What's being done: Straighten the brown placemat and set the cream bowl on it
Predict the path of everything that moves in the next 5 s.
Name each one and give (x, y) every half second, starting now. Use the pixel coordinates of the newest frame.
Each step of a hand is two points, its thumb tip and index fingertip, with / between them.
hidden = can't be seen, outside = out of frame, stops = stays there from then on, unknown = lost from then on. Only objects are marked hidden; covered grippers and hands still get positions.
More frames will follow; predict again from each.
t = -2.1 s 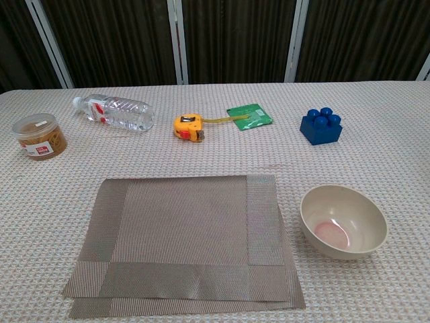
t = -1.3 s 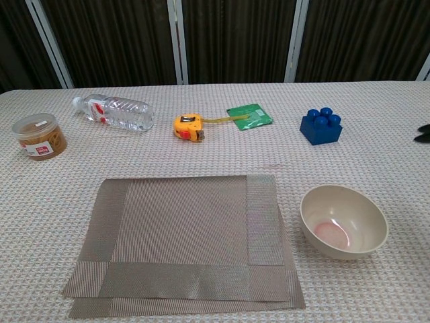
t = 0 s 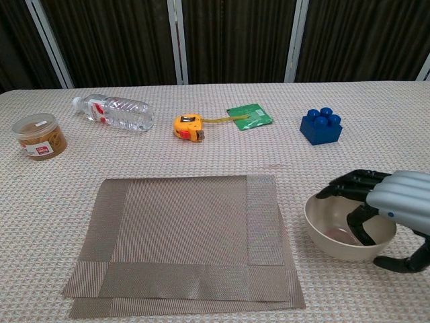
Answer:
cream bowl: (350, 225) (361, 162) (427, 109) (425, 129) (418, 139) stops
left robot hand: outside outside outside outside outside outside (16, 264)/(40, 242) (55, 284)/(75, 265) (56, 294)/(75, 275) (62, 297)/(76, 282) (69, 293)/(72, 289)
right robot hand: (376, 260)/(372, 245) (377, 199)/(380, 181) (429, 136)/(429, 119) (429, 153)/(429, 131) (429, 158)/(429, 128) outside outside outside outside outside outside

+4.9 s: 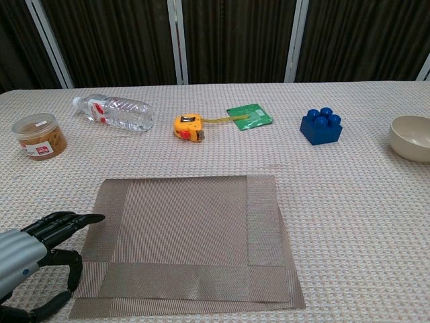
brown placemat: (187, 247) (189, 246) (190, 245) (188, 233) (184, 207) (183, 203) (184, 211) stops
left robot hand: (69, 294)/(71, 289) (73, 291)/(75, 287) (99, 227)/(101, 222) (116, 146)/(117, 141) (94, 102)/(97, 87) (53, 92)/(57, 56) (27, 81)/(30, 36) outside outside outside outside
right robot hand: outside outside outside outside outside outside outside (406, 237)/(347, 174) (348, 287)/(259, 223) (303, 294)/(219, 233) (291, 294)/(211, 234)

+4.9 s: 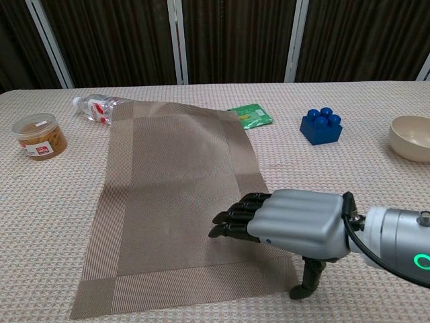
brown placemat: (184, 211) (183, 209) (182, 208) (181, 207) (185, 211) (198, 222) (283, 238) (324, 219) (329, 209) (325, 213) (324, 215)
right robot hand: (292, 295)/(210, 235) (288, 290)/(211, 229) (286, 281)/(218, 224) (278, 272)/(228, 233) (273, 269)/(263, 259) (292, 277)/(286, 269) (403, 253)/(402, 244) (429, 178)/(429, 172) (429, 159)/(399, 122) outside outside

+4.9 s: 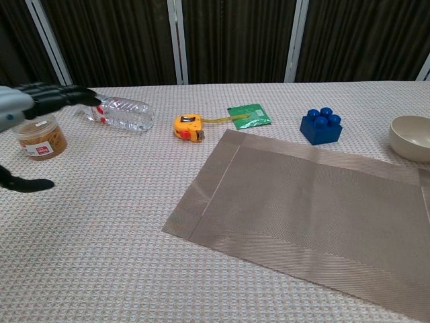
brown placemat: (324, 215) (324, 215) (324, 215) (324, 215) (324, 215) (324, 215) (311, 220) (280, 234) (242, 252) (229, 260) (225, 267)
left robot hand: (52, 184)/(99, 103) (131, 214)/(167, 171) (150, 233)/(183, 198) (162, 234)/(192, 206) (175, 227)/(195, 213) (186, 221)/(196, 219) (167, 207)/(174, 206) (125, 213)/(131, 215) (76, 256)/(82, 261) (58, 300)/(68, 303) (39, 322)/(87, 298)

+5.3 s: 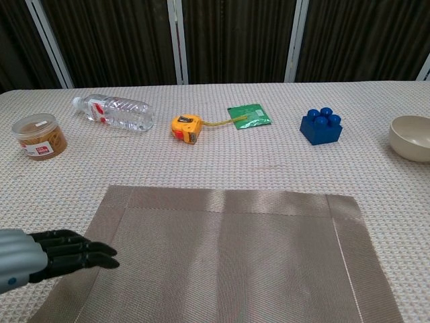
brown placemat: (224, 268) (224, 268) (224, 268) (224, 268) (224, 268) (224, 268) (224, 268) (226, 268) (229, 262) (235, 254) (242, 244)
left robot hand: (24, 322)/(117, 264) (29, 107)/(26, 54) outside outside outside outside outside outside outside outside outside
right robot hand: outside outside (429, 175)/(385, 123) (358, 186)/(317, 146) (303, 195)/(274, 168) (286, 209)/(264, 187) (284, 212)/(264, 189) (282, 213)/(269, 190) (281, 205)/(279, 189) (280, 190)/(281, 177) (283, 175)/(285, 163)

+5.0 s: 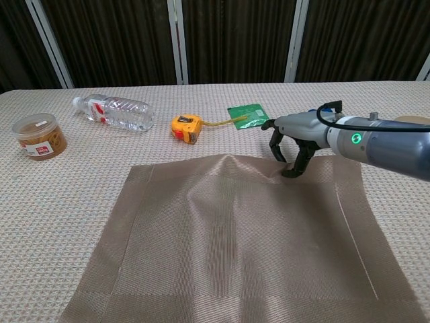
cream bowl: (418, 139) (418, 139) hidden (418, 139) (418, 139) (419, 139) (421, 140) (420, 140) (417, 139) (416, 137) (408, 127)
brown placemat: (243, 243) (238, 240) stops
right robot hand: (284, 174)/(285, 162) (275, 169)/(276, 158) (274, 159)/(271, 141) (295, 137)/(271, 94) (380, 123)/(357, 93) (429, 143)/(413, 123) (429, 159)/(420, 141) (429, 161)/(417, 143) (429, 159)/(415, 141) (428, 159)/(418, 144) (420, 149)/(425, 138)

